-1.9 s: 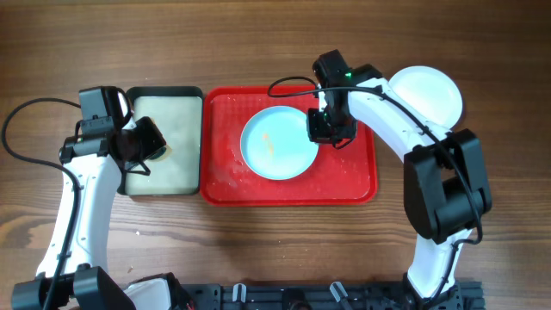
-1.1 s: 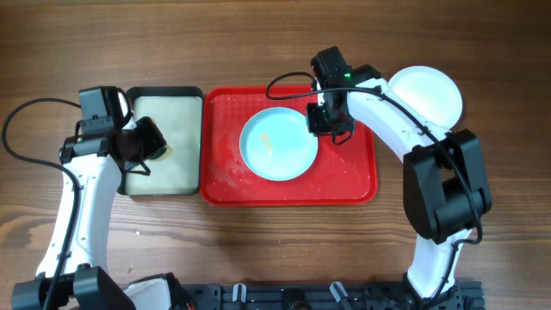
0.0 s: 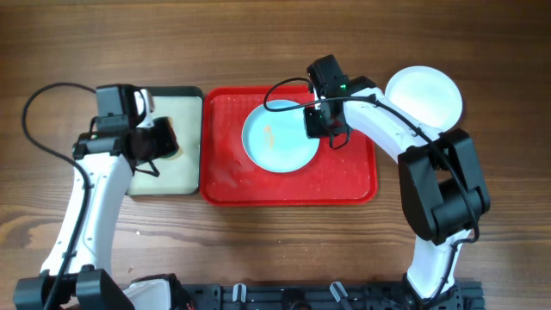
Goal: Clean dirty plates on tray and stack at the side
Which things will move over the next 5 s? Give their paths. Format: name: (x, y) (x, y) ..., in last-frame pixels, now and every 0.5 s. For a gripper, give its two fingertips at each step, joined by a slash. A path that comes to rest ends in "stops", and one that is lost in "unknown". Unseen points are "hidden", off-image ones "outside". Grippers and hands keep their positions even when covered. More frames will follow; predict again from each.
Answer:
green and yellow sponge: (170, 140) (191, 117) (250, 119) (251, 122) (253, 124) (254, 125) (254, 127) (253, 131) (252, 134) (252, 138) (259, 141)
robot's left gripper: (166, 141)/(166, 141) (189, 119)/(189, 119) (246, 119)/(246, 119) (248, 123)/(248, 123) (249, 122)/(249, 122) (250, 127)/(250, 127) (250, 127)/(250, 127) (243, 129)/(243, 129) (247, 135)/(248, 135) (245, 139)/(245, 139) (254, 146)/(254, 146)
robot's right gripper: (317, 130)/(317, 130) (304, 131)/(310, 130) (306, 130)/(311, 129) (309, 131)/(315, 131) (310, 133)/(310, 133) (301, 133)/(301, 133) (309, 131)/(309, 131) stops

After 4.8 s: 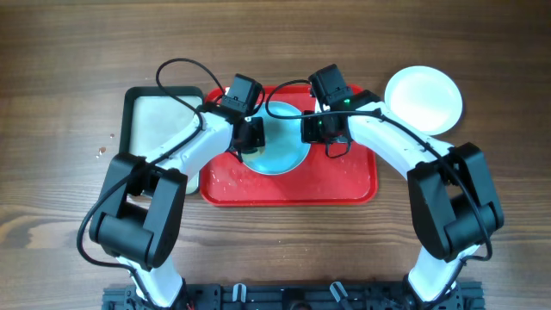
green and yellow sponge: (253, 140) (267, 142) (266, 132) (254, 129) (249, 134) (249, 136) (249, 136) (249, 137) (251, 135) (253, 133) (256, 138)
robot's left gripper: (248, 143)/(248, 143) (265, 147)/(266, 147) (274, 142)/(274, 142) (250, 125)/(250, 125) (247, 136)/(247, 136) (247, 136)/(247, 136) (247, 136)/(247, 136) (247, 136)/(247, 136) (244, 135)/(244, 135) (250, 132)/(250, 132) (252, 140)/(252, 140)

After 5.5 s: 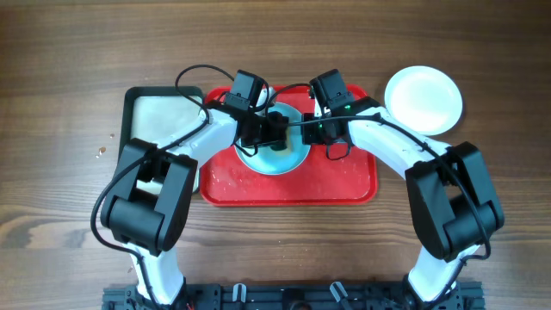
green and yellow sponge: (280, 137) (216, 138) (177, 146) (169, 150) (170, 152) stops
robot's left gripper: (280, 140)/(280, 140) (240, 127)/(240, 127) (160, 145)/(161, 145) (162, 152)/(162, 152) (163, 157)/(163, 157) (150, 161)/(176, 152) (123, 127)/(164, 110) (117, 125)/(158, 107) stops

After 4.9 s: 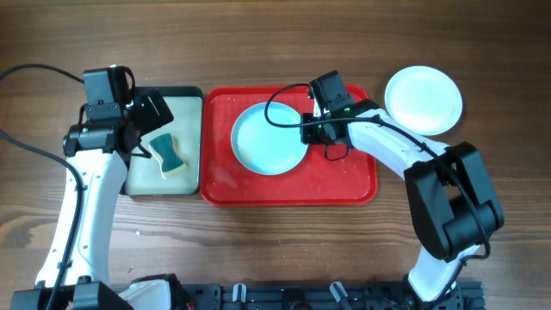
light blue plate: (269, 139) (269, 139) (269, 139) (269, 139) (262, 118) (231, 107) (176, 107) (154, 102) stops
robot's left gripper: (117, 125)/(158, 107) (74, 135)/(112, 107) (60, 143)/(95, 111) stops
robot's right gripper: (303, 133)/(313, 133) (302, 134)/(308, 134) (304, 136)/(306, 136) (301, 135)/(307, 135) (310, 130)/(310, 130) (272, 96)/(273, 96) (216, 96)/(216, 96) (184, 77)/(184, 77) (172, 75)/(173, 75) stops

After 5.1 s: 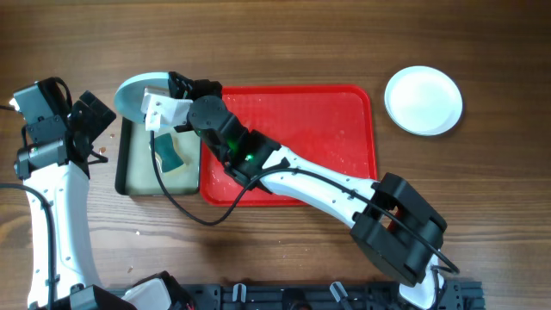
light blue plate: (153, 100) (170, 103) (205, 98) (240, 93) (302, 81) (349, 76) (389, 72) (429, 74) (432, 90) (424, 99) (424, 99)
robot's right gripper: (172, 74)/(173, 74) (202, 77)/(202, 77) (214, 97)/(214, 97) (272, 87)/(272, 87) (346, 80)/(346, 80) (396, 80)/(396, 80) (426, 76)/(427, 76) (479, 98)/(480, 98) (462, 113)/(462, 113) (445, 110)/(463, 124) (390, 96)/(414, 102)

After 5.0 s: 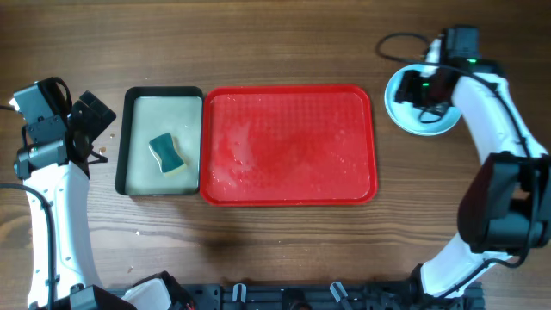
robot's right gripper: (390, 96)/(414, 102) (315, 118)/(341, 114) (297, 122)/(334, 112) (296, 120)/(333, 110) (296, 120)/(333, 110) (296, 120)/(333, 110) (308, 87)/(352, 74) (412, 56)/(476, 52) (420, 139)/(474, 139) (417, 148)/(465, 147) (396, 157)/(440, 156)

